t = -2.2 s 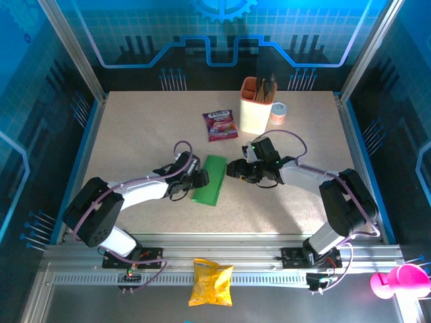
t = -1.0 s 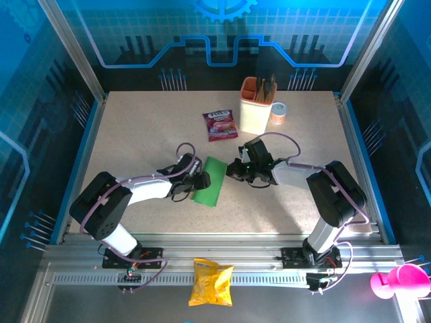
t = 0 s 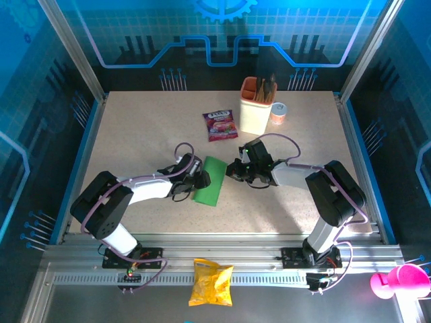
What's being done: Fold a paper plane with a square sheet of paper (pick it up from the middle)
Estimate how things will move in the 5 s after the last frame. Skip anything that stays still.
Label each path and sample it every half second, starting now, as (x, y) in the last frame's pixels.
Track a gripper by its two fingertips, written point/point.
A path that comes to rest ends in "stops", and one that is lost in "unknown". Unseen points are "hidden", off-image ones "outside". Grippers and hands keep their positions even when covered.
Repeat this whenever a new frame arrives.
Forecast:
robot's left gripper: (196, 183)/(207, 180) (196, 183)/(207, 181) (196, 183)/(207, 181) (196, 183)/(207, 181) (196, 183)/(207, 181) (202, 172)/(214, 169) (209, 173)/(209, 173) (204, 180)/(204, 180) (207, 170)/(207, 170) (205, 170)/(205, 170) (208, 157)/(208, 157)
robot's right gripper: (226, 174)/(226, 174) (235, 175)/(235, 175) (231, 177)/(231, 177) (216, 182)/(216, 182) (215, 185)/(216, 185) stops

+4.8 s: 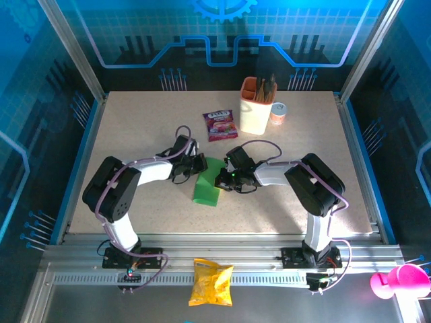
robot's left gripper: (205, 166)/(205, 166) (206, 161)/(207, 161) (204, 159)/(204, 159) (204, 169)/(204, 169) (202, 174)/(202, 174) (202, 194)/(202, 194) (201, 194)/(201, 194) (200, 195)/(200, 195) (199, 194)/(199, 194) (210, 163)/(211, 163) (206, 162)/(206, 162)

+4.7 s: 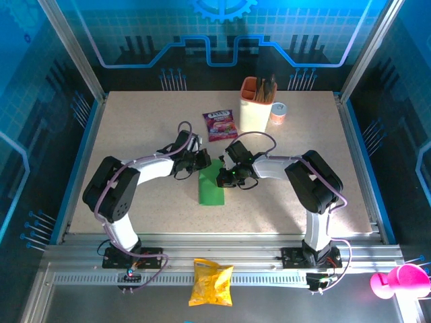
robot's left gripper: (209, 162)/(209, 162) (204, 163)/(204, 163) (203, 163)/(203, 163) (203, 163)/(203, 163) (203, 163)/(203, 163) (202, 162)/(202, 162) (202, 163)/(202, 163) (203, 163)/(204, 163) (204, 162)/(204, 162) (204, 162)/(204, 162) (208, 179)/(208, 179)
robot's right gripper: (219, 186)/(219, 186) (219, 186)/(219, 186) (219, 185)/(219, 185) (213, 176)/(214, 176) (197, 184)/(198, 184) (200, 189)/(200, 189) (201, 191)/(201, 191) (200, 203)/(201, 203) (212, 215)/(212, 215) (210, 191)/(210, 191) (206, 198)/(206, 198)

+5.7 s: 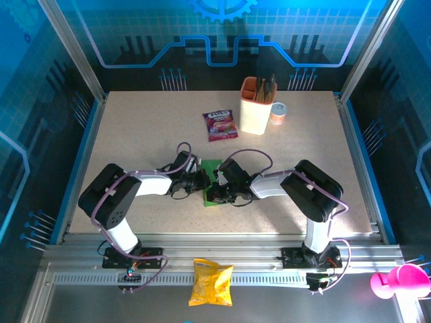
robot's left gripper: (209, 183)/(209, 183) (207, 175)/(207, 175) (204, 169)/(204, 169) (199, 160)/(200, 160) (192, 149)/(192, 149) (193, 146)/(193, 146) (202, 162)/(202, 162) (207, 168)/(207, 168) stops
robot's right gripper: (207, 200)/(208, 200) (208, 198)/(209, 198) (209, 197)/(209, 197) (208, 196)/(209, 196) (208, 196)/(208, 196) (209, 193)/(210, 193) (207, 184)/(207, 184) (205, 189)/(205, 189) (205, 190)/(206, 190) (205, 198)/(205, 198) (217, 203)/(217, 203)

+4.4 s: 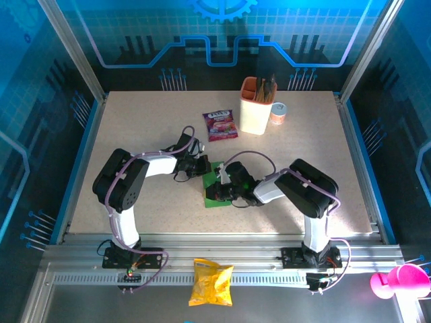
green folded paper: (216, 184) (216, 182) (219, 187) (220, 193) (220, 193) (220, 193) (220, 192) (222, 192) (221, 191) stops
robot's left gripper: (210, 170)/(210, 170) (210, 169)/(210, 169) (214, 178)/(214, 178) (217, 172)/(217, 172) (213, 172)/(213, 172) (212, 176)/(212, 176) (212, 176)/(212, 176) (212, 176)/(212, 176) (212, 175)/(212, 175) (210, 172)/(210, 172) (212, 176)/(212, 176)
robot's right gripper: (205, 196)/(205, 196) (214, 206)/(215, 206) (239, 180)/(240, 180) (223, 188)/(223, 188) (209, 191)/(209, 191) (208, 195)/(208, 195) (208, 195)/(208, 195) (209, 200)/(209, 200) (213, 212)/(214, 212) (222, 217)/(222, 217) (212, 195)/(212, 195)

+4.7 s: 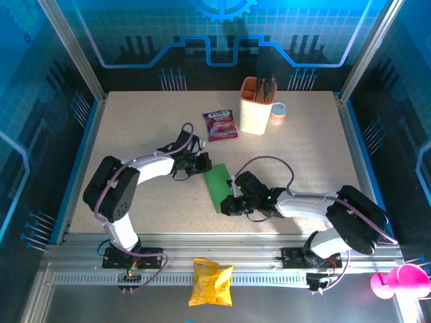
robot's left gripper: (210, 168)/(211, 168) (212, 183)/(212, 183) (216, 186)/(216, 186) (213, 187)/(213, 187) (209, 182)/(209, 182) (205, 175)/(205, 175) (198, 161)/(198, 161) (198, 151)/(198, 150) (212, 178)/(213, 178) stops
robot's right gripper: (221, 209)/(221, 209) (213, 197)/(213, 197) (216, 202)/(216, 202) (215, 201)/(216, 201) (214, 200)/(214, 200) (213, 199)/(214, 199) (214, 199)/(214, 199) (213, 187)/(214, 187) (233, 188)/(245, 191) (234, 198)/(243, 200) (232, 201)/(241, 203)

